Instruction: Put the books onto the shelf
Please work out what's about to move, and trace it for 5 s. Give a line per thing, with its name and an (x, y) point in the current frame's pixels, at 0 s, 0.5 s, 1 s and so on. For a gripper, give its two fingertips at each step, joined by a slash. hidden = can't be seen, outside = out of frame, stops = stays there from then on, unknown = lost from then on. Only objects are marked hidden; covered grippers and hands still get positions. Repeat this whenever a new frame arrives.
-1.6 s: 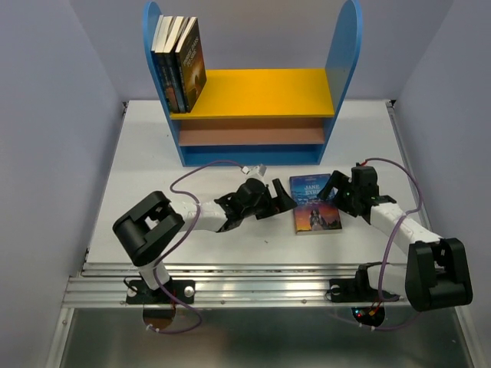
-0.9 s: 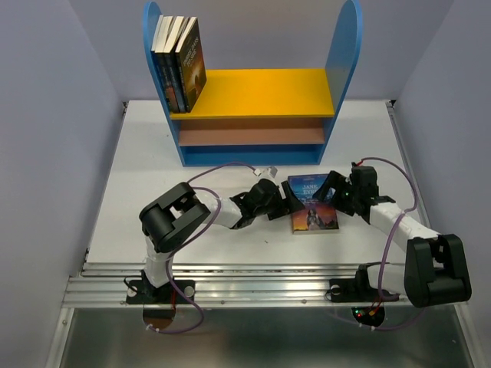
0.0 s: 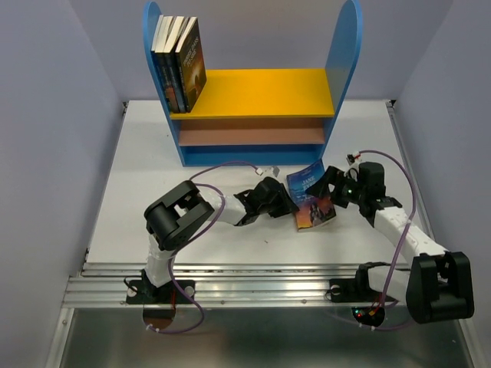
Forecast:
blue Jane Eyre book: (311, 195) (314, 192) (314, 185) (307, 168) (307, 167) (309, 163) (290, 166) (260, 110) (240, 66) (211, 58) (220, 69)
robot's left gripper: (294, 211)/(298, 209) (295, 210)/(298, 209) (275, 193)/(294, 189) (262, 182)/(275, 183) (278, 176)/(291, 179) (290, 166)/(293, 167) (278, 166)/(282, 169) (247, 113)/(255, 116) (235, 71)/(245, 73) (201, 54)/(211, 54) (209, 84)/(218, 85)
robot's right gripper: (305, 191)/(320, 198) (316, 200)/(319, 201) (316, 186)/(319, 187) (313, 176)/(314, 175) (311, 177)/(312, 176) (312, 174)/(313, 173) (318, 156)/(334, 155) (332, 149)/(354, 154) (330, 150)/(352, 155) (323, 149)/(345, 153) (320, 151)/(342, 154)

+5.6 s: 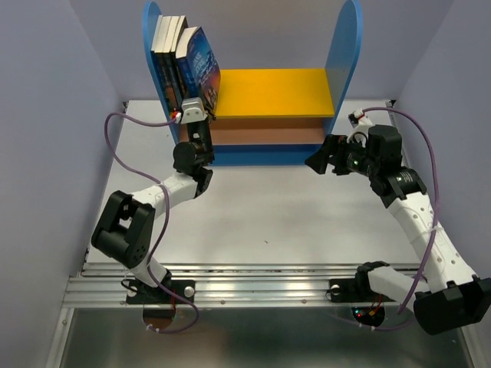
robot's left gripper: (189, 87)/(198, 85) (189, 78)/(198, 76) (188, 80)/(197, 78) (186, 93)/(201, 91) (186, 97)/(208, 94) (181, 96)/(208, 91) (148, 91)/(179, 76) (136, 55)/(174, 49) (236, 59)/(266, 68) (233, 71)/(261, 70) (237, 73)/(237, 73)
robot's right gripper: (305, 161)/(326, 159) (302, 163)/(323, 160) (303, 163)/(325, 160) (304, 162)/(325, 160) (304, 163)/(325, 160) (304, 163)/(325, 160) (304, 163)/(325, 160) (303, 163)/(325, 160) (299, 168)/(318, 162) (279, 157)/(299, 148) (274, 141)/(296, 133)

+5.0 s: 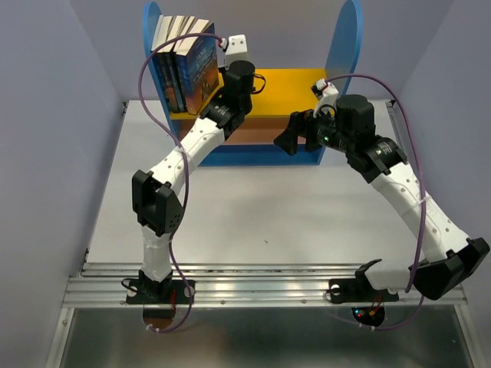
blue Jane Eyre book: (197, 67) (194, 66) (191, 65) (188, 64) (187, 64) (185, 63) (184, 63) (190, 65) (194, 66) stops
robot's left gripper: (237, 73)/(237, 73) (220, 73)/(220, 73) (217, 76)/(217, 76) (208, 77)/(208, 77) (208, 74)/(208, 74) (214, 70)/(214, 70) (212, 59)/(217, 58) (205, 38)/(223, 33) outside (163, 41)/(195, 36) (166, 128)/(191, 121)
robot's right gripper: (274, 141)/(296, 133) (267, 115)/(291, 109) (268, 103)/(294, 102) (267, 105)/(293, 104) (267, 105)/(293, 105) (268, 106)/(294, 106) (267, 106)/(293, 106) (266, 106)/(292, 106) (265, 107)/(290, 107) (266, 110)/(291, 109) (275, 127)/(300, 127)

